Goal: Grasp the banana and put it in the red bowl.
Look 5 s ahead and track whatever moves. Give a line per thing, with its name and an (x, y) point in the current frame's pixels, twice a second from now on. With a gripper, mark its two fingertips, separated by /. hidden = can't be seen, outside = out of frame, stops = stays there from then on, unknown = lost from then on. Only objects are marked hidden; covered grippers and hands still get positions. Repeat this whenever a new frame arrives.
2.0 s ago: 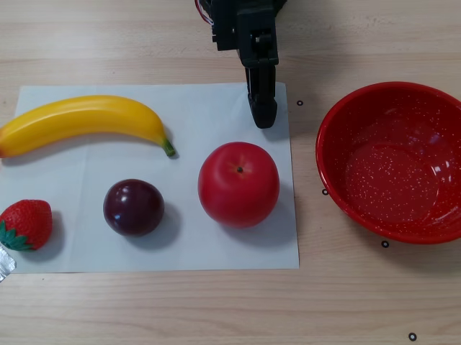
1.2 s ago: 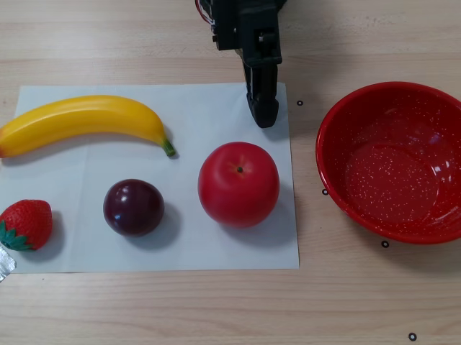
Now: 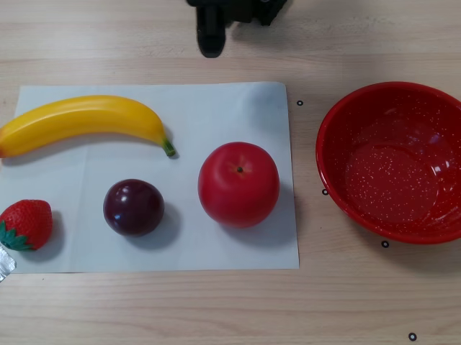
yellow banana: (84, 119) (84, 119) (84, 119) (84, 119) (84, 119) (84, 119) (84, 119) (84, 118) (85, 110) (86, 101) (85, 91)
black robot gripper: (211, 56)/(212, 52) (125, 60)/(125, 55) (84, 70)/(87, 65) (81, 89)/(86, 63) (78, 108)/(84, 60) (79, 128)/(90, 57) (82, 147)/(95, 75) (86, 156)/(98, 88) (90, 142)/(99, 85) (95, 129)/(101, 82) (102, 121)/(106, 78)

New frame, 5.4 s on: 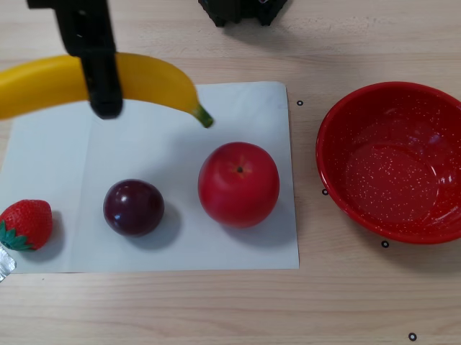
yellow banana: (85, 83) (192, 94) (344, 73) (385, 57) (418, 77) (420, 126) (409, 155) (404, 165) (403, 162) (403, 158) (403, 163)
black robot gripper: (108, 115)/(110, 75) (221, 126)/(191, 72) (368, 98)/(312, 59) (406, 85)/(353, 52) (436, 106)/(385, 77) (438, 154)/(386, 128) (432, 150)/(383, 125) (403, 104)/(372, 87) (351, 53)/(338, 45) (297, 35)/(289, 28) (283, 108)/(277, 102)

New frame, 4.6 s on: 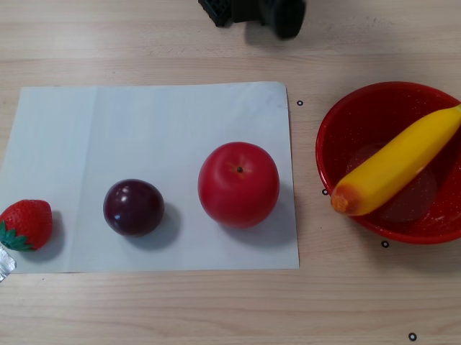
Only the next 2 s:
black robot gripper: (287, 37)/(281, 31) (282, 125)/(276, 119) (284, 141)/(279, 135) (275, 133)/(272, 128) (273, 128)/(270, 122)

